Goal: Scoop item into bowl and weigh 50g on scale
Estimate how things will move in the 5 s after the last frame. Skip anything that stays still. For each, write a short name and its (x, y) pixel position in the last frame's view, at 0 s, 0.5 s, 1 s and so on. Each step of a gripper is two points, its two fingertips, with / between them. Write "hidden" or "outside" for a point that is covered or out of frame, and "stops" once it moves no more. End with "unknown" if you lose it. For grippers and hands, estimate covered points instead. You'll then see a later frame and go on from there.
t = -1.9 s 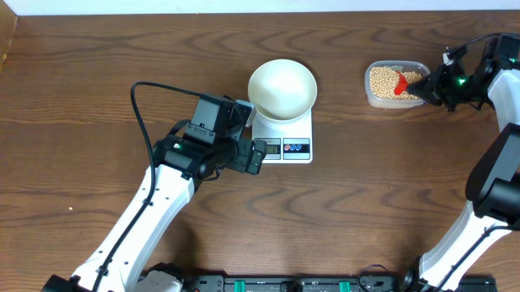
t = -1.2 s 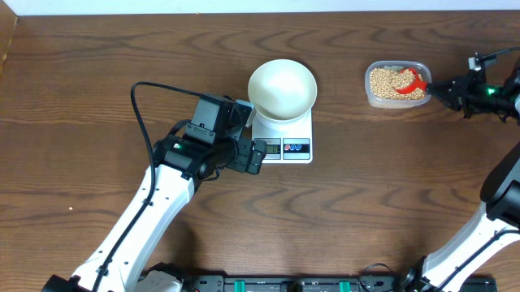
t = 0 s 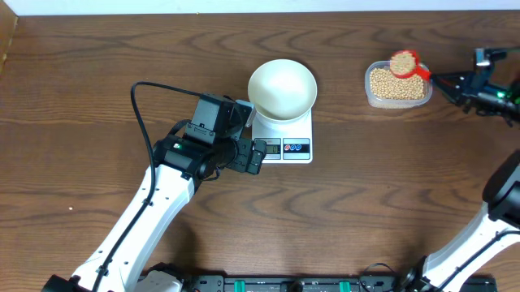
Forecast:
red plastic scoop: (411, 67) (377, 56) (326, 62) (299, 78) (299, 78) (300, 75) (302, 67) (313, 53) (392, 45) (411, 55) (411, 64)
robot's right gripper: (433, 78)/(433, 78) (395, 65)/(395, 65) (346, 68)/(346, 68) (317, 79)/(317, 79) (302, 86)/(302, 86) (300, 80)/(300, 80) (299, 79)/(299, 79) (324, 61)/(324, 61) (406, 54)/(406, 54) (421, 63)/(421, 63) (419, 69)/(419, 69)

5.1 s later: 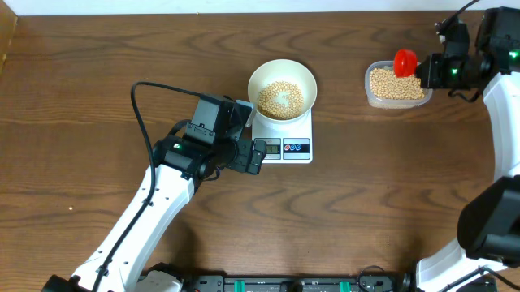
red plastic scoop: (410, 66) (409, 69) (402, 79) (400, 80) (405, 76) (411, 67) (375, 62) (325, 65) (302, 79) (291, 89) (293, 85)
robot's right gripper: (417, 71)/(417, 71) (415, 74)/(415, 74) (406, 83)/(406, 83) (402, 83)/(402, 83) (417, 80)/(417, 80) (427, 73)/(427, 73) (390, 69)/(390, 69) (334, 62)/(334, 62) (318, 82)/(318, 82) (303, 89)/(303, 89) (304, 87)/(304, 87)

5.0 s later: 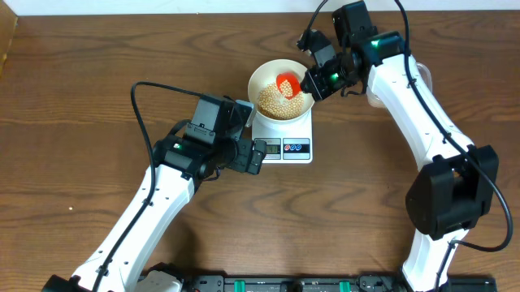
red plastic scoop: (293, 85) (297, 81) (295, 78) (293, 79) (292, 83) (295, 81) (299, 76) (301, 74) (292, 84) stops
robot's right gripper: (304, 87)/(304, 87) (306, 84)/(306, 84) (309, 79)/(309, 79) (309, 80)/(309, 80) (303, 86)/(303, 86) (303, 86)/(303, 86) (310, 79)/(310, 79) (318, 74)/(318, 74) (304, 86)/(304, 86) stops

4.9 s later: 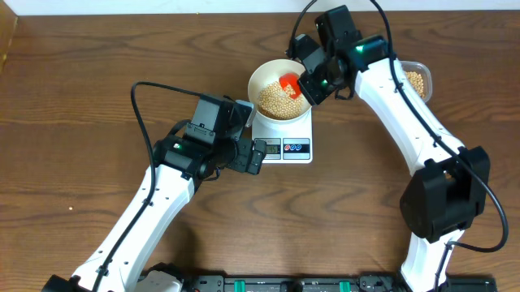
red plastic scoop: (295, 85) (295, 83) (302, 74) (300, 74) (352, 59) (404, 44) (433, 60) (417, 73) hidden hidden (414, 79)
robot's right gripper: (304, 88)/(304, 88) (305, 84)/(305, 84) (318, 75)/(318, 75) (316, 75)/(316, 75) (319, 71)/(319, 71) (422, 49)/(422, 49) (463, 76)/(463, 76) (427, 76)/(427, 76) (409, 71)/(409, 71) (410, 70)/(410, 70) (418, 72)/(418, 72)

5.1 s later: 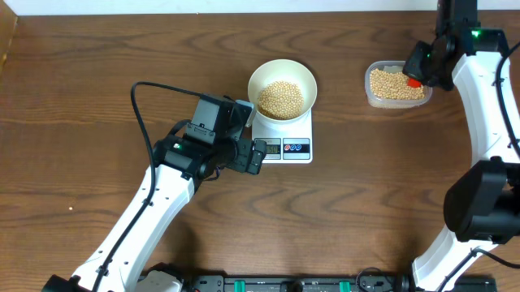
red plastic scoop: (414, 79) (398, 87) (398, 91) stops
robot's right gripper: (417, 74)/(417, 74) (392, 78)/(404, 89) (387, 88)/(413, 110) (398, 97)/(436, 113) (413, 119)/(460, 127) (410, 100)/(458, 100) (398, 132)/(447, 126) (381, 164)/(426, 157) stops

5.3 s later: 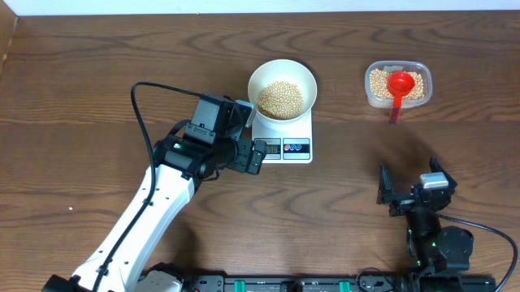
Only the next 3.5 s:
robot's left gripper: (235, 137)/(268, 151) (213, 127)/(248, 137) (142, 127)/(185, 129) (142, 152)/(186, 156) (152, 160)/(195, 167) (155, 164)/(197, 170) stops

